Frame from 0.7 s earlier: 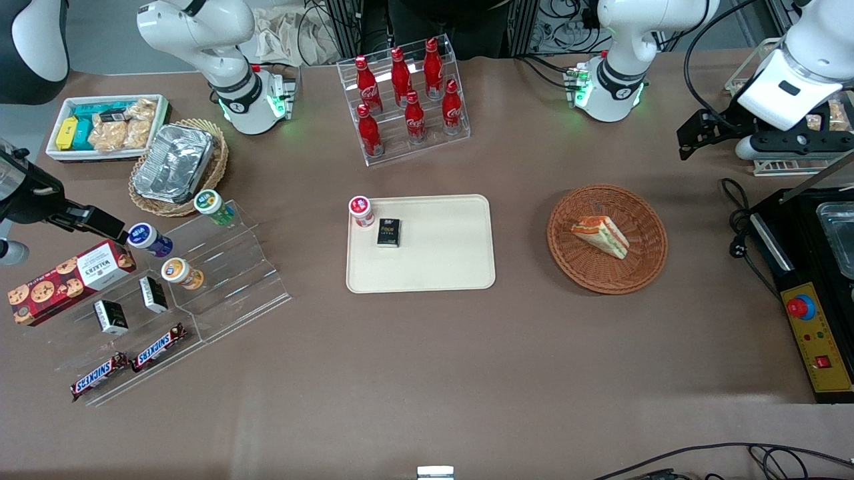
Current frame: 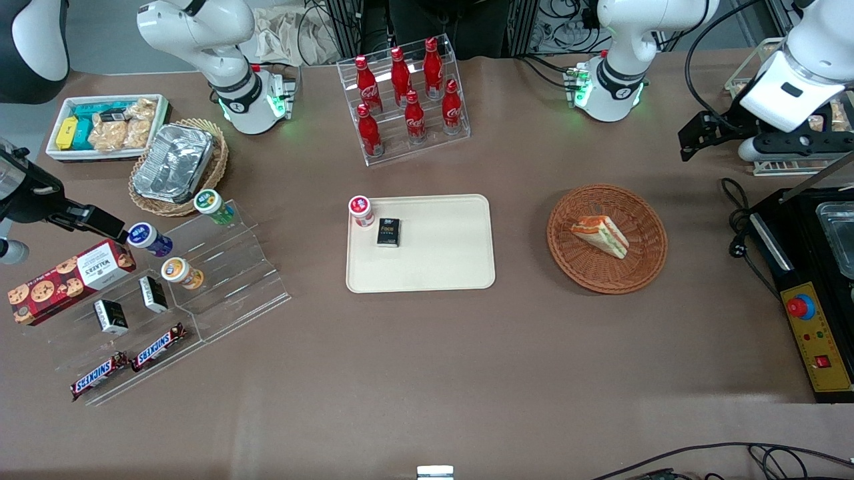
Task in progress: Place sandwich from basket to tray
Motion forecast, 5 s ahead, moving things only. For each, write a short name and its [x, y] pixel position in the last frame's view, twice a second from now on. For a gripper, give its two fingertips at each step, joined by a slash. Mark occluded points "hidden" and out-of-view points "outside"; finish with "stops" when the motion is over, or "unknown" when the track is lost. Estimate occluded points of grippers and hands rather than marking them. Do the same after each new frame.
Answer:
triangular sandwich: [602, 236] [602, 236] [602, 236] [602, 236] [602, 236] [603, 235] [611, 231] [618, 227] [609, 223] [559, 220] [509, 216]
right gripper: [738, 152]/[762, 155] [728, 172]/[750, 167] [718, 192]/[738, 179] [687, 212]/[705, 196] [643, 231]/[659, 215] [610, 244]/[624, 229] [614, 240]/[628, 225] [619, 235]/[631, 221] [607, 229]/[620, 217] [555, 220]/[569, 213] [502, 210]/[519, 208]

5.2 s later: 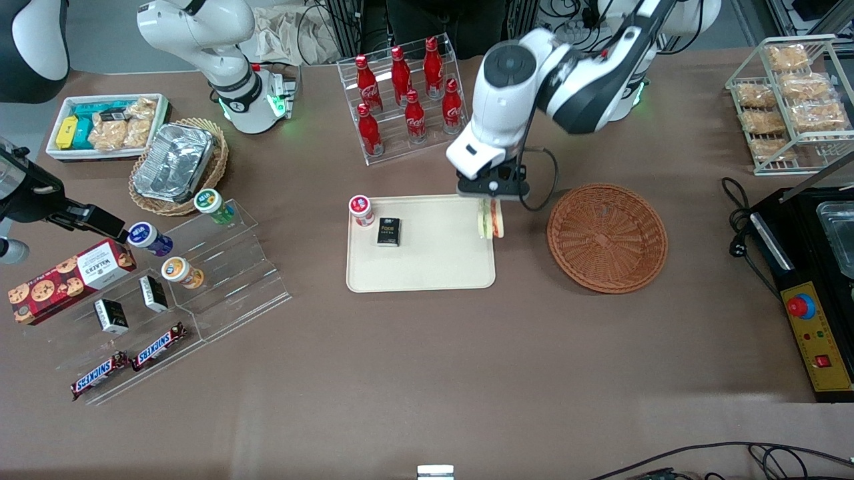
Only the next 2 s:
triangular sandwich: [490, 215] [479, 236] stops
right gripper: [482, 207]/[499, 207] [471, 240]/[487, 240] [470, 243]/[486, 243] [471, 244]/[489, 244] [529, 221]/[554, 220]

